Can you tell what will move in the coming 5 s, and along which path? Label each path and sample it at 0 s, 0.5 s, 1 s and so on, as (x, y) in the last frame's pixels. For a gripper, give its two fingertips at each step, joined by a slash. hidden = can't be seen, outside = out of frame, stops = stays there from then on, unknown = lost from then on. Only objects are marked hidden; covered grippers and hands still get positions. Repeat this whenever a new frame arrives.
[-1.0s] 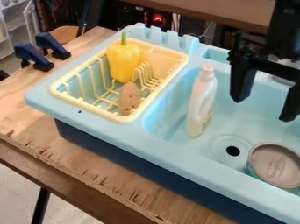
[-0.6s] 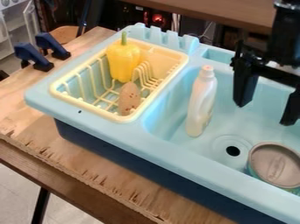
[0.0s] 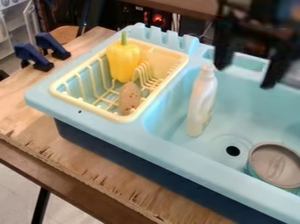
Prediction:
white detergent bottle: (202, 103) (202, 103) (202, 103) (202, 103) (202, 103) (203, 103) (205, 103) (219, 103) (243, 103) (261, 105) (265, 109)
black robot gripper: (220, 69)/(266, 87) (179, 46)/(219, 57) (186, 47)/(225, 56) (192, 63)/(231, 73) (188, 74)/(225, 85) (189, 82)/(222, 93) (194, 89)/(219, 98) (206, 94)/(236, 99) (232, 101)/(261, 97) (249, 107)/(276, 95) (254, 112)/(278, 98)

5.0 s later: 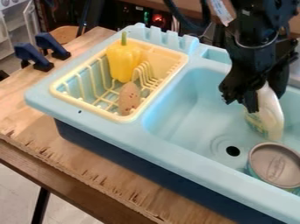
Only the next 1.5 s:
white detergent bottle: (265, 109) (267, 110) (271, 108) (271, 108)
black robot gripper: (254, 112)/(278, 98) (257, 113)/(283, 98) (255, 113)/(291, 93) (255, 94)/(288, 75)

